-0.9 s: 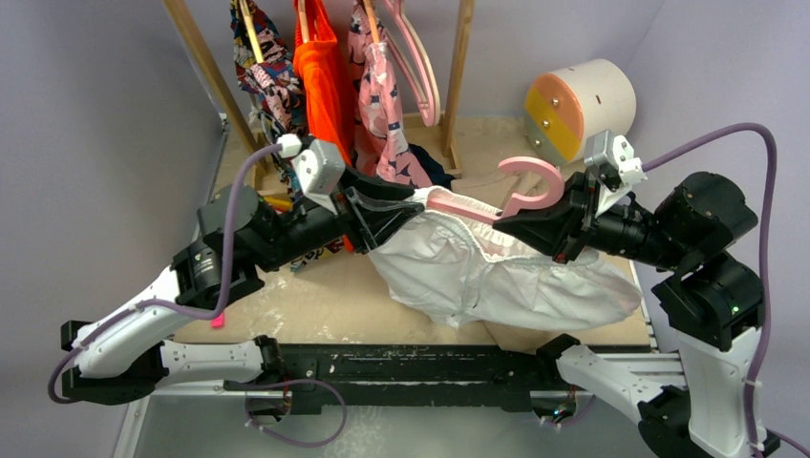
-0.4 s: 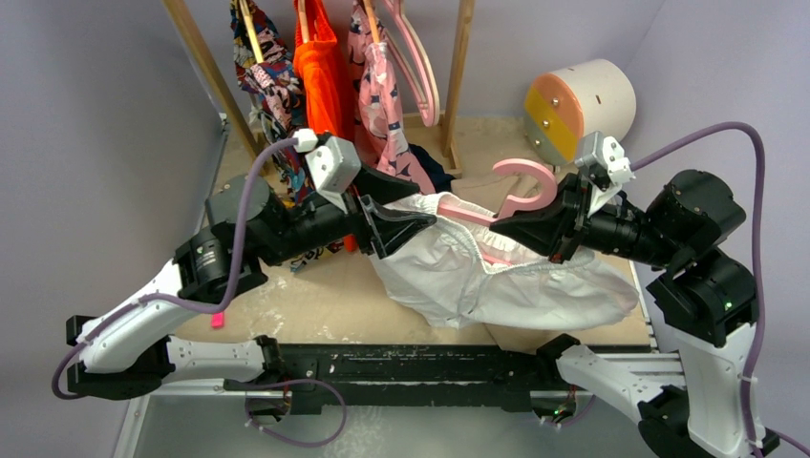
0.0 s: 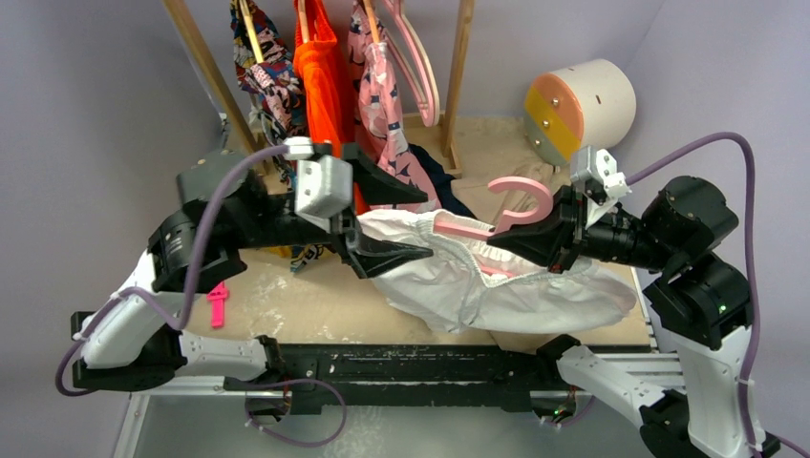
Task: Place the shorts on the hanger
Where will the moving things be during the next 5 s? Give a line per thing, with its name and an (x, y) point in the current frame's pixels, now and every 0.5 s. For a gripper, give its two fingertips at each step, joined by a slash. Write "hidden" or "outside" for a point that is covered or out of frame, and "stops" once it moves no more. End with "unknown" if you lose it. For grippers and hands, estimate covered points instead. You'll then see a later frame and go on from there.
white shorts: (491, 278) (491, 289) (487, 291) (469, 286) (454, 284) (443, 290) (442, 292) (463, 289) (476, 272) (509, 245) (546, 183)
pink plastic hanger: (500, 234) (499, 246) (496, 251) (482, 246) (459, 246) (444, 255) (445, 251) (464, 236) (500, 206) (548, 162) (580, 75)
robot's left gripper: (434, 199)/(438, 245) (472, 235)/(470, 271) (471, 251)/(471, 254) (446, 245)/(446, 248) (434, 248)/(434, 251) (414, 257)/(414, 260) (416, 252)/(417, 255) (409, 215)/(416, 253) (353, 202)/(371, 241) (354, 209)/(373, 245) (348, 228)/(369, 256)
robot's right gripper: (489, 233)/(489, 233) (490, 246)/(490, 246) (491, 250)/(491, 250) (500, 257)/(507, 230) (514, 250)/(536, 206) (505, 277)/(521, 232) (506, 266)/(507, 265) (524, 260)/(525, 259) (561, 247)/(562, 246) (588, 203)/(590, 203) (579, 128)/(581, 128)

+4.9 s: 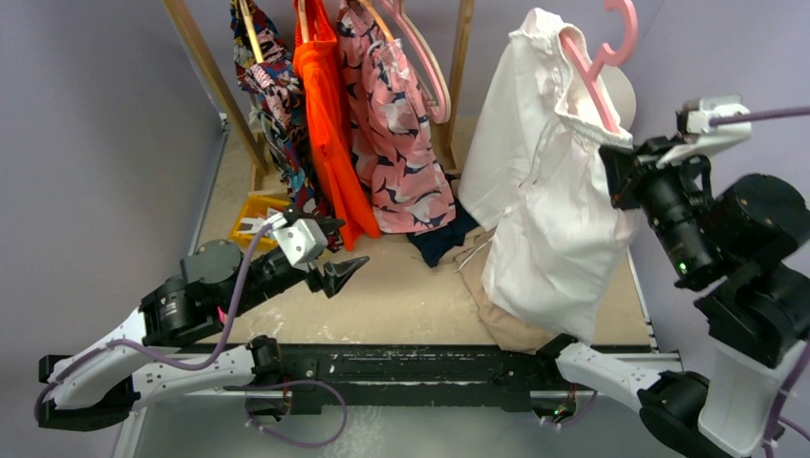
white shorts: (551, 183) (517, 182) (493, 175) (479, 150) (468, 134) (464, 133) (464, 133) (464, 134) stops
pink plastic hanger: (590, 76) (514, 71) (465, 60) (459, 30) (452, 10) (446, 7) (444, 6) (440, 7) (438, 10) stops
robot's left gripper: (350, 223)/(370, 253) (341, 239)/(363, 263) (331, 246)/(354, 266) (325, 252)/(348, 268) (323, 251)/(347, 267) (322, 251)/(346, 265) (323, 251)/(347, 266) (323, 251)/(348, 266) (324, 251)/(349, 266) (324, 251)/(349, 266) (311, 246)/(340, 252)
robot's right gripper: (605, 143)/(607, 143) (510, 144)/(512, 143) (503, 104)/(504, 104) (483, 78)/(484, 78) (470, 55)/(471, 55) (467, 51)/(469, 50) (463, 51)/(464, 51) (461, 48)/(462, 48) (458, 55)/(462, 55) (459, 64)/(495, 63) (515, 126)/(558, 122)

